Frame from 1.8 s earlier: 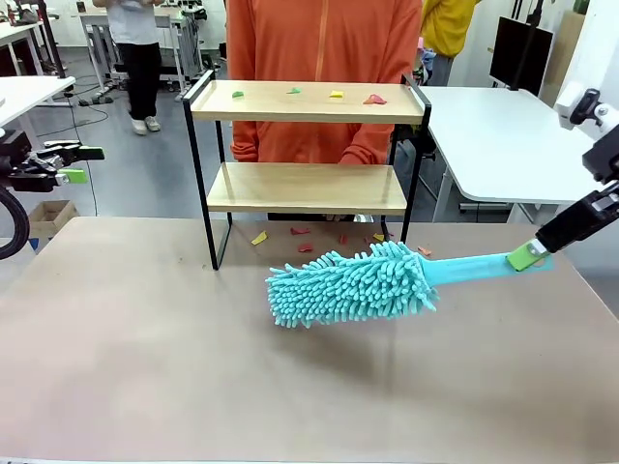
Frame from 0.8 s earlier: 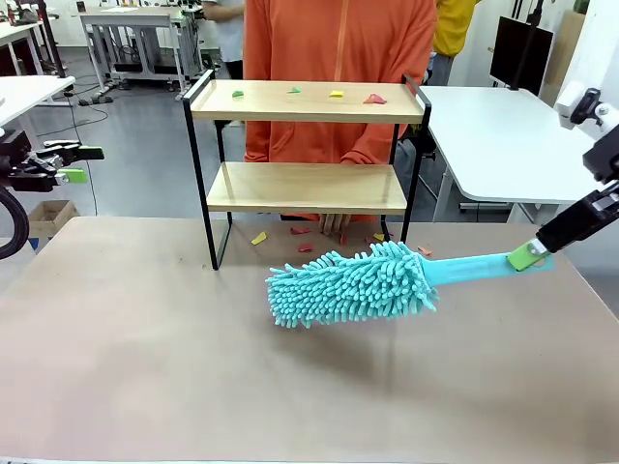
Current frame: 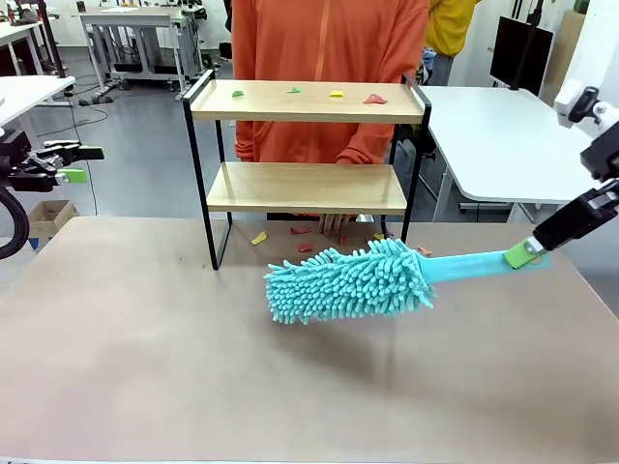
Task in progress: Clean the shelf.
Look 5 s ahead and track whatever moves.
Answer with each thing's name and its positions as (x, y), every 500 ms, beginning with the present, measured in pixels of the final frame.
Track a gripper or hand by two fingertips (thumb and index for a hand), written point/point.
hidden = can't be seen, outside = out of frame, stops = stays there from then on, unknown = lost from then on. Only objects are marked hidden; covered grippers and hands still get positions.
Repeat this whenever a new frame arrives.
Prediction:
turquoise microfiber duster: (384, 278) (341, 227) (325, 240) (327, 242) (314, 233) (297, 246) (292, 251) (274, 245) hidden hidden hidden
robot's right gripper: (509, 261)/(507, 261) (436, 226)/(430, 225) (399, 241)/(392, 240) (404, 244)/(396, 243) (380, 231)/(371, 229) (325, 270)/(316, 268) (321, 274)/(312, 272) (301, 281)/(291, 280) (270, 287)/(261, 286) (255, 282)/(246, 281) (243, 272)/(235, 271)

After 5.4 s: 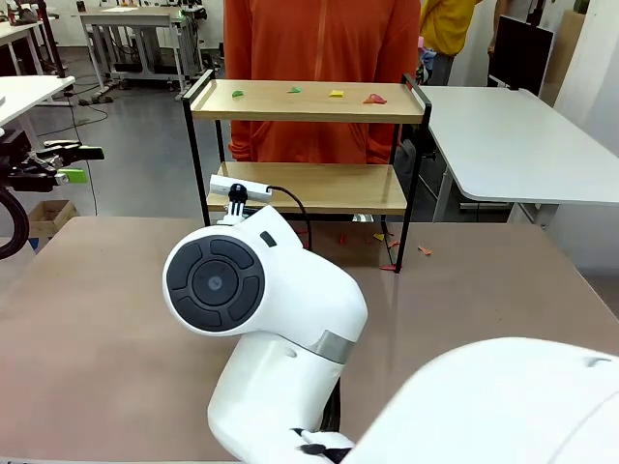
turquoise microfiber duster: hidden hidden (240, 266) (246, 267) hidden (347, 260) (371, 254) (381, 250) (381, 248) (371, 239) (341, 238)
red paper scrap: (300, 230) (300, 230) (300, 230) (300, 230) hidden hidden hidden hidden hidden hidden (362, 228)
robot's right gripper: (237, 270)/(229, 269) (232, 284)/(225, 283) (232, 287)/(225, 286) (262, 293)/(255, 291) (299, 301)/(293, 299) (344, 308)/(337, 306) (367, 294)/(361, 291) (382, 294)/(376, 291) (381, 294)/(374, 291) (376, 269)/(369, 266) (359, 258)/(352, 256)

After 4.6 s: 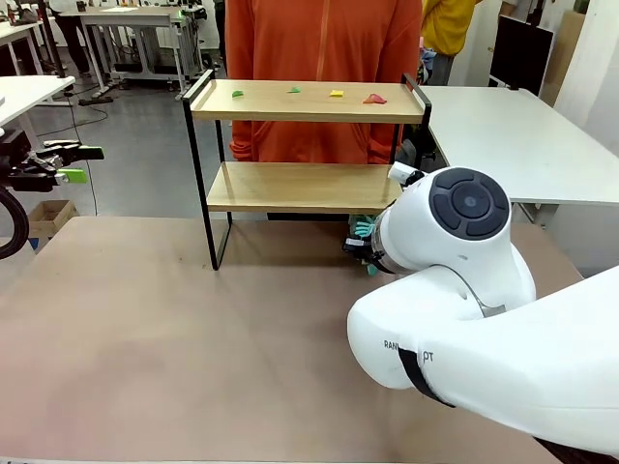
turquoise microfiber duster: (368, 237) (334, 238) (306, 246) (297, 251) (293, 252) (287, 252) (323, 268) (416, 282) (459, 286) stops
robot's right gripper: (374, 266)/(368, 263) (355, 259)/(348, 258) (346, 270)/(339, 269) (357, 276)/(351, 275) (352, 278)/(346, 277) (358, 263)/(353, 262) (414, 266)/(411, 267) (544, 267)/(542, 268) (610, 275)/(609, 278) stops

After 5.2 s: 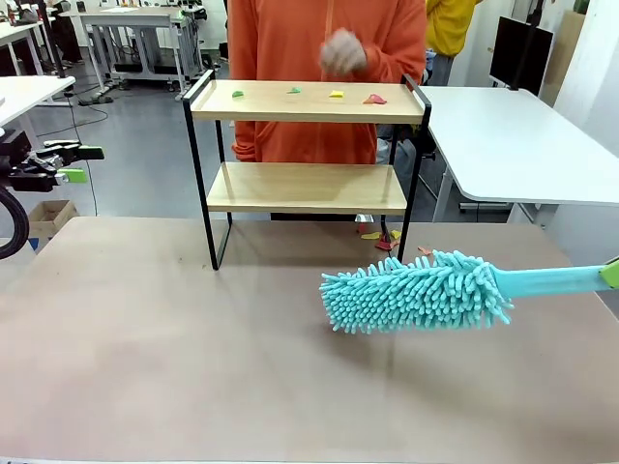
turquoise microfiber duster: (458, 290) (458, 290) (458, 290) (412, 244) (367, 197) (283, 130) (216, 81) (213, 83) hidden hidden hidden
human hand: (322, 56)/(323, 70) (307, 67)/(308, 83) (309, 70)/(308, 84) (326, 68)/(326, 82) (342, 66)/(344, 80) outside outside outside outside outside outside
robot's right gripper: (606, 278)/(606, 281) (606, 278)/(606, 281) (606, 278)/(606, 281) (606, 277)/(605, 280) (584, 200)/(585, 200) (417, 89)/(412, 83) (329, 86)/(322, 79) (329, 88)/(321, 82) (255, 24)/(245, 15) (225, 16)/(214, 9) (209, 25)/(199, 19)

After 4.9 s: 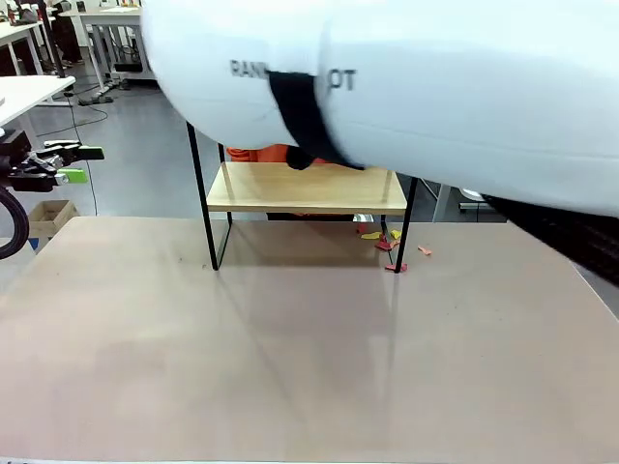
turquoise microfiber duster: hidden hidden hidden hidden hidden (317, 81) (384, 75) (411, 73) (420, 58) (416, 34) (412, 10)
yellow paper scrap: hidden hidden hidden hidden hidden (339, 94) hidden (414, 249) stops
red paper scrap: hidden hidden hidden hidden hidden (375, 100) (394, 121) (378, 222) (371, 262) stops
robot's right gripper: (210, 20)/(199, 14) (225, 34)/(215, 29) (226, 75)/(216, 71) (225, 85)/(215, 82) (247, 83)/(237, 80) (329, 84)/(321, 80) (428, 90)/(419, 87) (469, 78)/(460, 75) (466, 73)/(456, 69) outside outside

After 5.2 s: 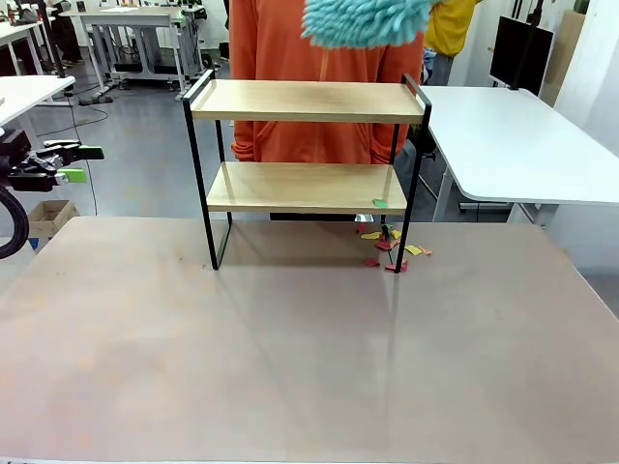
turquoise microfiber duster: (411, 0) (358, 106) (366, 252) (366, 330) (365, 331) (365, 331) (365, 331) (361, 320) (349, 266) (351, 213) (354, 207)
robot's left gripper: (91, 176)/(108, 153) (91, 176)/(108, 153) (91, 176)/(108, 153) (91, 176)/(108, 153) (91, 176)/(108, 153) (91, 176)/(108, 153) (91, 176)/(108, 153) (91, 176)/(108, 153) (88, 179)/(107, 151) (116, 224)/(131, 192) (132, 218)/(145, 191)
robot's right gripper: outside (484, 84)/(477, 83) (491, 211)/(488, 214) (484, 274)/(482, 277) (481, 277)/(479, 281) (481, 277)/(480, 281) (482, 277)/(480, 281) (482, 277)/(480, 281) (475, 216)/(474, 218) (505, 168)/(508, 169) (505, 172)/(508, 172)

